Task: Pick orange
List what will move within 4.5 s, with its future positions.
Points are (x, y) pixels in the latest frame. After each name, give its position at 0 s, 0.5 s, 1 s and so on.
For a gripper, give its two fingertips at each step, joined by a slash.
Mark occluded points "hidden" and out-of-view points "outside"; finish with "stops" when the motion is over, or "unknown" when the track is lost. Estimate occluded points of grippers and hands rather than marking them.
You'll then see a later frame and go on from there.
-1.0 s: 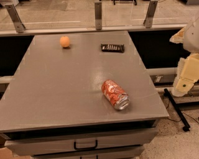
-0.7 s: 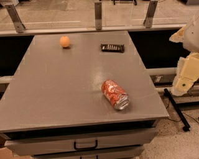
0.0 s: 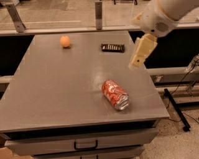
orange: (65, 42) (65, 42) (65, 42) (65, 42) (65, 42) (65, 42) (65, 42) (65, 41) (65, 41) (65, 36)
robot gripper: (132, 67)/(132, 22) (116, 60)/(116, 15) (99, 52)/(100, 7) (83, 47)/(87, 5) (67, 45)/(77, 13) (55, 45)/(69, 22) (54, 48)/(67, 30) (57, 49)/(66, 36) (60, 45)/(64, 38) (61, 41)/(65, 33)

